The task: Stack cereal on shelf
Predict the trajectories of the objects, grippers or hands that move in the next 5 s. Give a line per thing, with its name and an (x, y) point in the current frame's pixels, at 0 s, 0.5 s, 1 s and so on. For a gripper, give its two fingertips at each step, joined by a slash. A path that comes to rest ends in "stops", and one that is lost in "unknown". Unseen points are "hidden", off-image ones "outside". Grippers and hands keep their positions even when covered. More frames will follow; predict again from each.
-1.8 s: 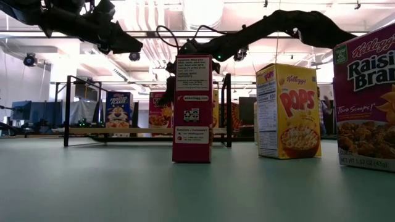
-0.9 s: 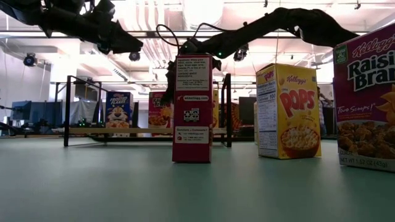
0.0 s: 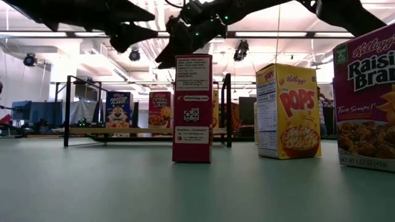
robot's left gripper: (156, 34)/(153, 19) (141, 29)/(136, 13) (123, 16)/outside (116, 23)/(112, 11) (115, 33)/(118, 26) (120, 42)/(128, 38) (127, 64)/(136, 64) (126, 79)/(132, 81) (114, 103)/(118, 107) (107, 114)/(109, 119) (113, 103)/(113, 103)
robot's right gripper: (156, 61)/(158, 67) (144, 56)/(147, 61) (139, 58)/(146, 60) (149, 53)/(154, 56) (161, 57)/(163, 58) (178, 51)/(179, 53) (187, 31)/(188, 33) (197, 39)/(197, 41) (206, 33)/(205, 36) stops

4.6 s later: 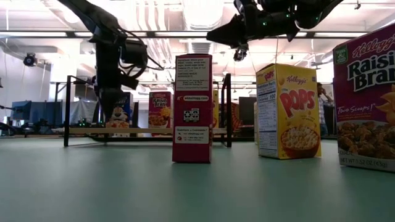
robot's left gripper: (106, 114)/(107, 118) (115, 98)/(115, 98) (112, 99)/(112, 99) (133, 90)/(133, 90) (148, 50)/(148, 50) (131, 39)/(131, 39) (134, 26)/(134, 26) (129, 22)/(129, 22) (122, 13)/(122, 13) stops
robot's right gripper: (206, 35)/(206, 37) (207, 35)/(206, 37) (207, 36)/(206, 38) (207, 36)/(206, 38) (204, 25)/(203, 32) outside/(210, 11) (272, 39)/(281, 47) (287, 29)/(285, 52) (299, 54)/(279, 64) (286, 50)/(266, 59) (299, 79)/(278, 83)

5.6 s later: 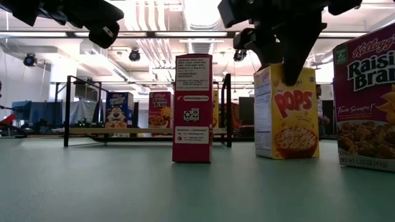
yellow Corn Pops box: (286, 112) (254, 65) (214, 45) (201, 64) (208, 92) (209, 99) (209, 104) stops
robot's right gripper: (290, 88)/(275, 90) (279, 56)/(270, 60) (203, 17)/(203, 19) (202, 55)/(203, 56) (211, 80)/(212, 80) (211, 88)/(212, 88) (211, 94)/(211, 93) (211, 93)/(212, 92) (211, 94)/(212, 93) (207, 93)/(209, 92) (203, 83)/(206, 83)

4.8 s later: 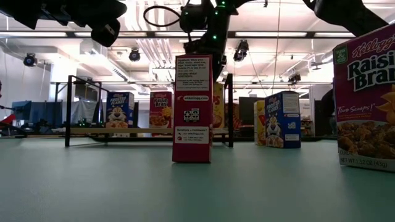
robot's left gripper: (125, 10)/(125, 10) (125, 10)/(125, 10) (133, 14)/(133, 14) (143, 19)/(143, 19) (162, 31)/(162, 31) (180, 61)/(180, 61) (192, 84)/(192, 84) (194, 94)/(194, 94) (198, 93)/(198, 93) (192, 95)/(192, 95) (195, 97)/(195, 97)
robot's right gripper: (207, 89)/(209, 89) (203, 72)/(205, 73) (192, 25)/(192, 32) (198, 14)/(195, 20) outside/(217, 4) outside outside outside stops

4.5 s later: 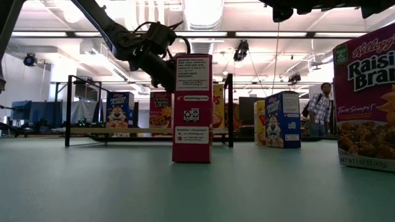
robot's left gripper: (192, 95)/(192, 95) (195, 97)/(195, 97) (197, 96)/(197, 96) (192, 90)/(192, 90) (194, 92)/(194, 92) (195, 91)/(195, 91) (196, 92)/(196, 92) (198, 92)/(198, 92) (196, 90)/(196, 90) (193, 93)/(193, 93) (199, 91)/(199, 91)

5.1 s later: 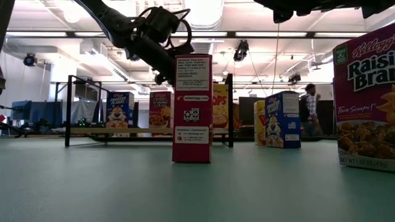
blue Frosted Flakes box: (283, 120) (283, 120) (283, 120) (283, 120) (283, 120) (283, 120) (283, 120) (283, 120) (283, 120) (280, 111) (275, 90)
robot's left gripper: (199, 90)/(199, 90) (194, 89)/(194, 89) (187, 47)/(187, 47) (137, 16)/(137, 16) (122, 21)/(122, 21) (114, 36)/(114, 36) outside outside outside stops
robot's right gripper: outside outside outside outside (241, 15)/(241, 16) outside outside (275, 54)/(276, 54) (272, 74)/(284, 75) (278, 108)/(293, 107) (282, 107)/(287, 107)

